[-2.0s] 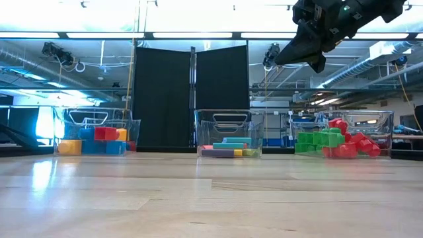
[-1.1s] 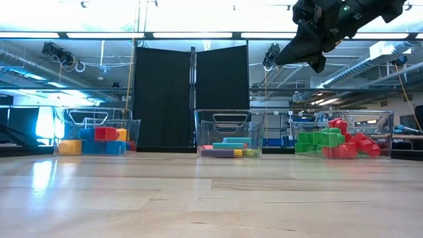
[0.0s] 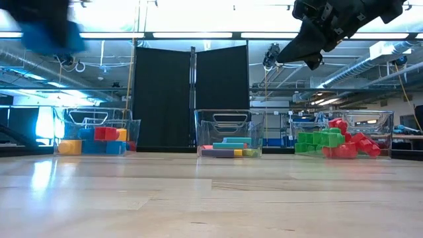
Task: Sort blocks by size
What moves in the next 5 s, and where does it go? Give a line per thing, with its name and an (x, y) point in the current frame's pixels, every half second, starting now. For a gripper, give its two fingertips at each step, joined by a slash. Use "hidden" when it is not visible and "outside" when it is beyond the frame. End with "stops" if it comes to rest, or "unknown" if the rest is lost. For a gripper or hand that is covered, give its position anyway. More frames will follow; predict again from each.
blue building block: (53, 38) (133, 73) (130, 106) (125, 121) (120, 134) hidden hidden hidden hidden hidden hidden
robot's left gripper: (39, 54)/(56, 48) (129, 80)/(135, 79) (125, 113)/(132, 112) (116, 127)/(123, 126) (117, 127)/(127, 127) (120, 115)/(131, 115) (136, 92)/(147, 89) (141, 66)/(154, 59) (86, 40)/(106, 20) outside outside
robot's right gripper: (277, 61)/(277, 62) (278, 62)/(278, 63) (276, 64)/(277, 65) (276, 66)/(276, 67) (276, 66)/(276, 67) (276, 66)/(276, 67) (276, 66)/(276, 67) (278, 65)/(278, 66) (285, 68)/(285, 69) stops

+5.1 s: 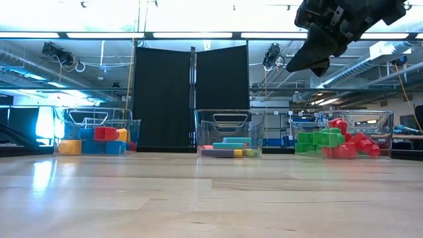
blue building block: hidden hidden hidden hidden (141, 82) (120, 93) (110, 118) hidden hidden hidden hidden
robot's left gripper: outside outside outside outside (138, 83)/(146, 80) (117, 98)/(124, 98) (105, 114)/(112, 115) (97, 120)/(104, 122) (94, 117)/(104, 120) (109, 90)/(120, 91) (117, 73)/(129, 71)

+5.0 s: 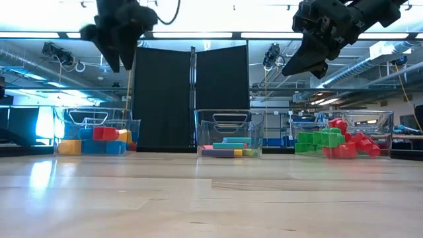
long thin red block: hidden hidden hidden hidden hidden hidden hidden hidden hidden (81, 111) (187, 101)
robot's left gripper: (117, 73)/(129, 71) (84, 53)/(101, 46) (69, 54)/(91, 46) (63, 50)/(86, 42) (62, 46)/(86, 35) outside outside outside outside (74, 115)/(86, 115) (196, 96)/(203, 95)
robot's right gripper: (283, 74)/(283, 75) (297, 44)/(297, 45) (335, 39)/(335, 40) (350, 61)/(349, 62) (338, 58)/(336, 59) stops

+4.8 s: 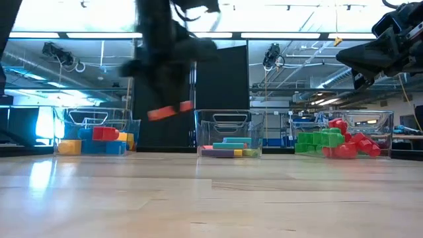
long thin red block: (170, 110) (212, 87) (223, 114) (224, 133) (223, 139) stops
robot's left gripper: (165, 112)/(173, 112) (218, 80)/(223, 77) (224, 112)/(228, 111) (223, 136)/(227, 135) (224, 135)/(231, 133) (234, 101)/(241, 97) (265, 83)/(273, 76) (263, 79)/(271, 67) (162, 70)/(157, 55) (112, 64)/(100, 49) (105, 45)/(89, 29)

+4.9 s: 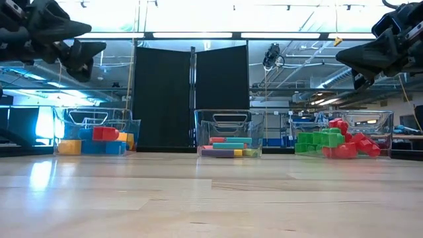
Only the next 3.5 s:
robot's left gripper: (104, 44)/(89, 27) (107, 58)/(94, 45) stops

